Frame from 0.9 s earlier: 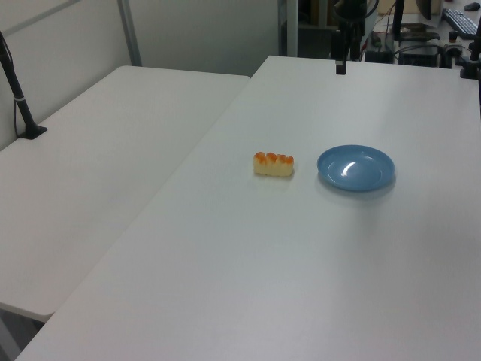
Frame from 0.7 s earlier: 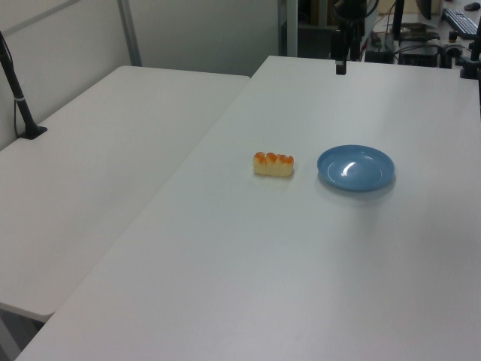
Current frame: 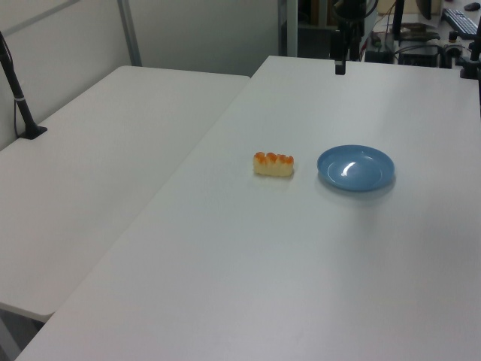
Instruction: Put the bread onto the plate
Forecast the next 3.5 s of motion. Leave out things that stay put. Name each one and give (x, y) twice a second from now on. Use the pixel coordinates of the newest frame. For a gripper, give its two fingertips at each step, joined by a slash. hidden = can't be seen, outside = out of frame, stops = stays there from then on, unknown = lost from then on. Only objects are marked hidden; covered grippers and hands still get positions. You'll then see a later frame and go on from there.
bread: (274, 165) (274, 165) (274, 165) (273, 165) (291, 153) (327, 151) (356, 160) (359, 169)
gripper: (354, 60)/(341, 74) (330, 76)/(316, 89) (291, 119)/(277, 133) (278, 160)/(266, 177) (273, 159)/(268, 166) (337, 146)/(334, 153) (359, 153)/(355, 166) (359, 109)/(351, 124)

